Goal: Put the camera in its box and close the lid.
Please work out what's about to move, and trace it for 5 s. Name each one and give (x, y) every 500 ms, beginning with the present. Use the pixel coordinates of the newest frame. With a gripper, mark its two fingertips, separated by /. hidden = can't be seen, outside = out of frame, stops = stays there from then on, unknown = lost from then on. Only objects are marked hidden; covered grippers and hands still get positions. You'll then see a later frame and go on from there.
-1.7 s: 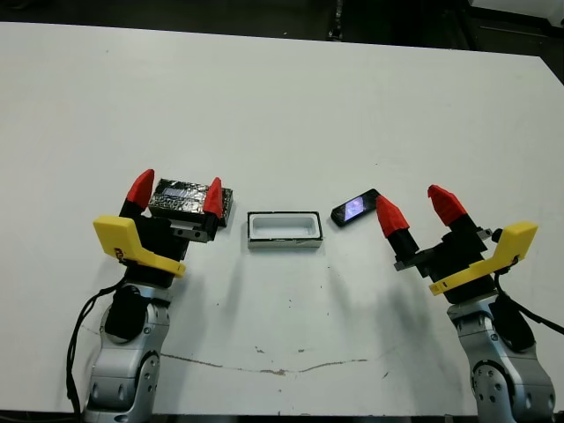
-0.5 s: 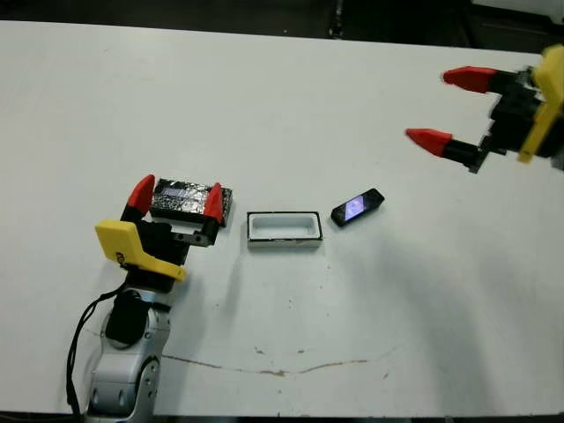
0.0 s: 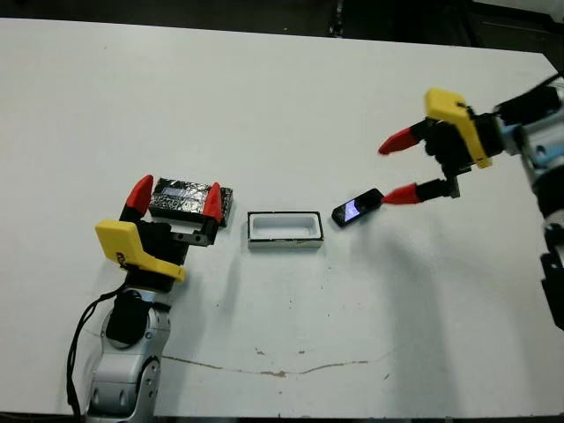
small black camera: (357, 207) (357, 207) (357, 207) (357, 207) (357, 207) (355, 207) (354, 206) (344, 199) (331, 191) (316, 187) (294, 202)
right gripper: (382, 201)/(379, 152) (375, 207)/(368, 164) (368, 212)/(358, 176) (368, 220)/(358, 181) (370, 229)/(359, 183) (366, 224)/(361, 189) (366, 218)/(362, 196) (354, 213)/(353, 192) (339, 208)/(341, 186) (323, 206)/(328, 183) (301, 219)/(304, 197)

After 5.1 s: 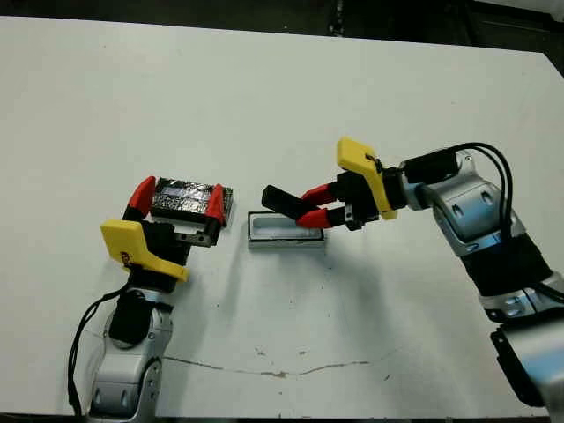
small black camera: (289, 204) (287, 208) (285, 211) (283, 215) (285, 222) (285, 226) stops
right gripper: (296, 222)/(300, 200) (295, 225)/(298, 203) (293, 228)/(295, 206) (292, 231)/(293, 209) (297, 240)/(294, 208) (300, 246)/(294, 198) (314, 193)/(330, 137) (307, 192)/(328, 153) (301, 204)/(309, 189) (299, 217)/(300, 213) (324, 202)/(326, 199)

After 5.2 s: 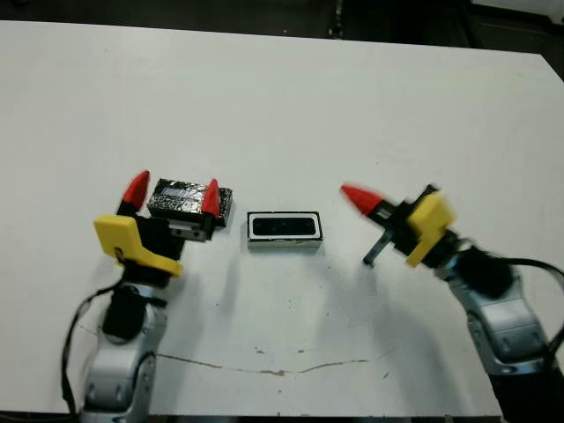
glossy black box lid: (190, 202) (190, 202) (190, 202) (190, 202) (190, 202) (190, 202) (190, 202) (190, 202) (190, 203) (192, 197) (210, 176)
left gripper: (146, 171)/(215, 179) (176, 155)/(213, 184) (205, 139)/(211, 188) (214, 146)/(205, 201) (210, 167)/(197, 219) (204, 184)/(190, 233) (193, 183)/(181, 232) (182, 182)/(173, 232) (174, 184)/(170, 224) (172, 183)/(172, 217) (187, 175)/(192, 208)
right gripper: (341, 189)/(344, 185) (367, 187)/(370, 184) (393, 186)/(397, 182) (403, 187)/(407, 183) (401, 189)/(406, 185) (400, 191)/(405, 187) stops

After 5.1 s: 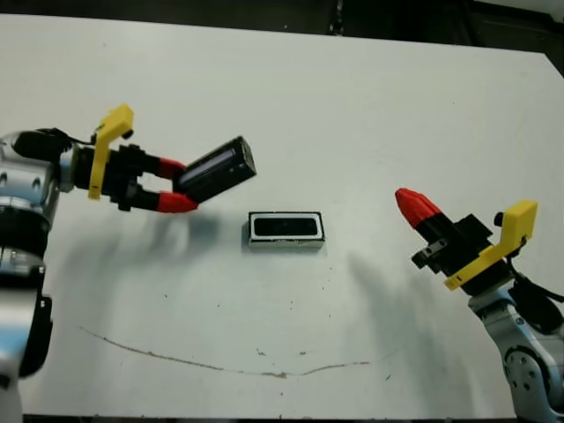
glossy black box lid: (214, 172) (241, 203) (254, 215) (263, 217) (267, 218) (276, 221) (286, 223) (293, 223) (297, 225) (291, 227) (289, 227)
left gripper: (191, 173)/(197, 206) (217, 199)/(222, 234) (230, 209)/(234, 243) (239, 211)/(242, 245) (243, 211)/(247, 248) (251, 211)/(255, 248) (261, 211)/(266, 247) (269, 211)/(275, 247) (280, 210)/(284, 249) (303, 210)/(301, 261) (301, 210)/(300, 262)

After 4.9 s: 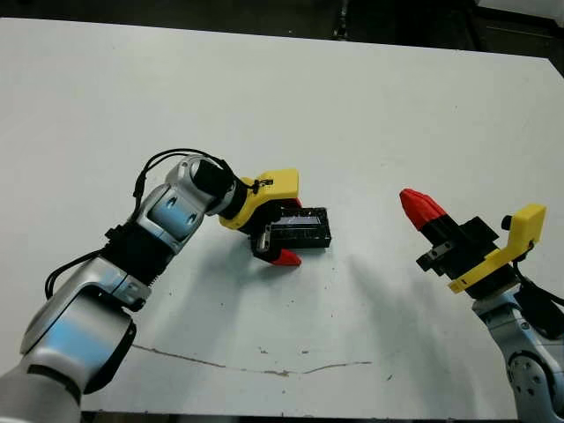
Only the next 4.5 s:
left gripper: (303, 210)/(301, 263) (290, 209)/(293, 262) (246, 197)/(251, 249) (190, 184)/(196, 238) (226, 189)/(231, 226) (261, 193)/(265, 214) (296, 197)/(300, 202) (294, 197)/(298, 201) (262, 183)/(267, 185) (167, 137)/(173, 141)
right gripper: (400, 193)/(405, 189) (399, 194)/(405, 189) (399, 194)/(405, 189) (397, 195)/(403, 190) (399, 194)/(404, 189) (400, 193)/(405, 189) (401, 192)/(406, 188) (403, 191)/(408, 187) (410, 189)/(415, 185) (430, 180)/(436, 176)

